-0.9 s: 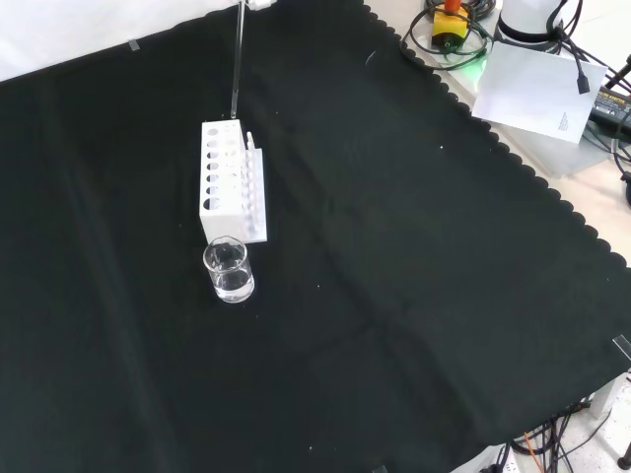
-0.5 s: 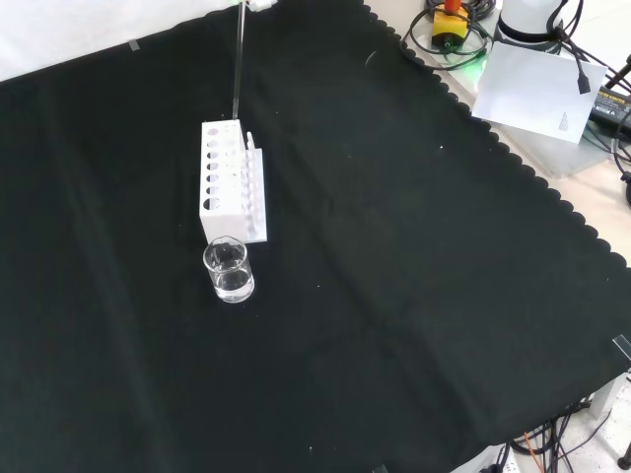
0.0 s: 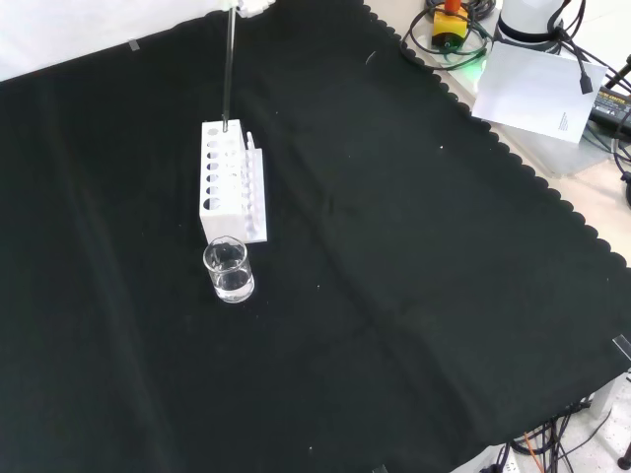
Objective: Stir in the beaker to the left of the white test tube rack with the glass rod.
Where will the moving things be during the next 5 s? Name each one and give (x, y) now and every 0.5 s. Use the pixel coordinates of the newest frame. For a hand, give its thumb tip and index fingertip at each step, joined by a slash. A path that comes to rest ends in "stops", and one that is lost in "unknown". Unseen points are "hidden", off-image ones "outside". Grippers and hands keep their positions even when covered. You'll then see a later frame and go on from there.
glass rod: (230, 65) (213, 100) (206, 138) (205, 177) (211, 211) (217, 229) (219, 230) (219, 230) (219, 241) (221, 234) (230, 224)
white five-fingered robot hand: (243, 10)/(229, 3) (224, 40)/(209, 35) (213, 76)/(199, 74) (209, 115)/(195, 116) (211, 151)/(197, 154) (215, 172)/(202, 177) (216, 172)/(203, 177) (218, 173)/(204, 178) (219, 188)/(205, 194) (223, 181)/(209, 187) (233, 169)/(219, 175)

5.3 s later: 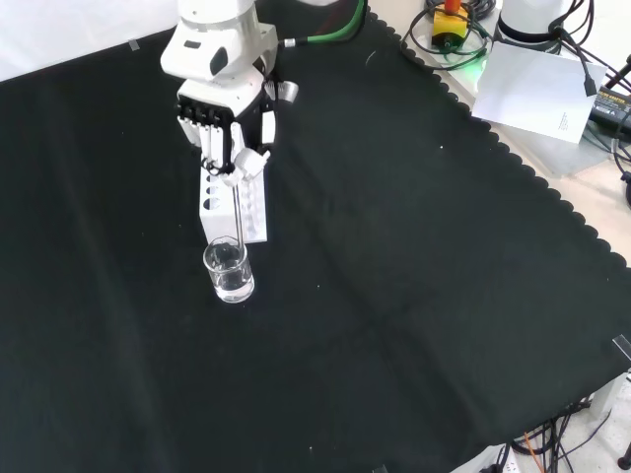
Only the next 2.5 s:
glass rod: (239, 227) (224, 242) (224, 230) (234, 222) (224, 223) (215, 224)
white five-fingered robot hand: (244, 171)/(231, 178) (227, 188)/(214, 195) (228, 176)/(215, 181) (237, 165)/(224, 172) (226, 165)/(213, 171) (215, 165)/(201, 170)

